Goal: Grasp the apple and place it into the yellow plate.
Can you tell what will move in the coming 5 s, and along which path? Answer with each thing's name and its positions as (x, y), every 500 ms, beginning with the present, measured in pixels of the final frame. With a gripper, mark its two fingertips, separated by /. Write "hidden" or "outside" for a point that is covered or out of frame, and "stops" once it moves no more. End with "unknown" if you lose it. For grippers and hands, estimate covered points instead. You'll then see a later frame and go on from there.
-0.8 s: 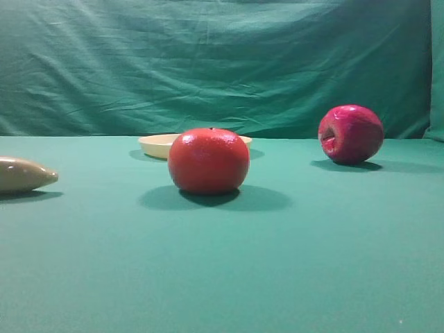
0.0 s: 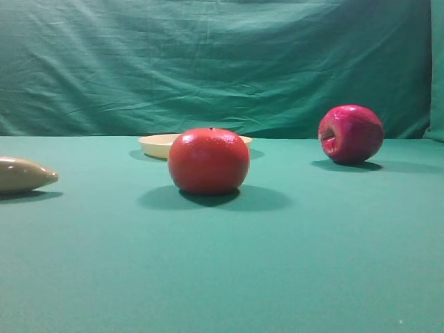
red apple: (351, 135) (351, 135) (351, 135) (351, 135) (351, 135) (351, 135) (351, 135) (351, 135) (336, 91) (275, 68) (203, 98)
black robot gripper: outside outside outside outside outside (373, 11)/(384, 11) (333, 55)/(388, 55) (327, 119)/(395, 119) (318, 97)/(372, 98) (261, 81)/(304, 81) (188, 97)/(234, 92)

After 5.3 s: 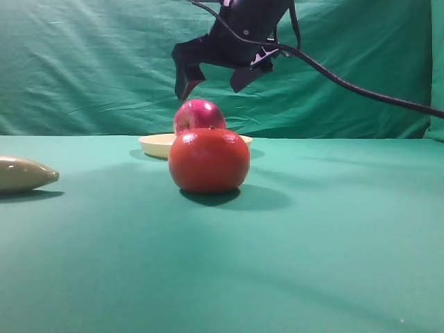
red apple: (200, 124) (187, 125) stops
black robot gripper: (181, 100)/(235, 92) (213, 18)/(233, 17) outside outside outside outside outside outside outside outside outside

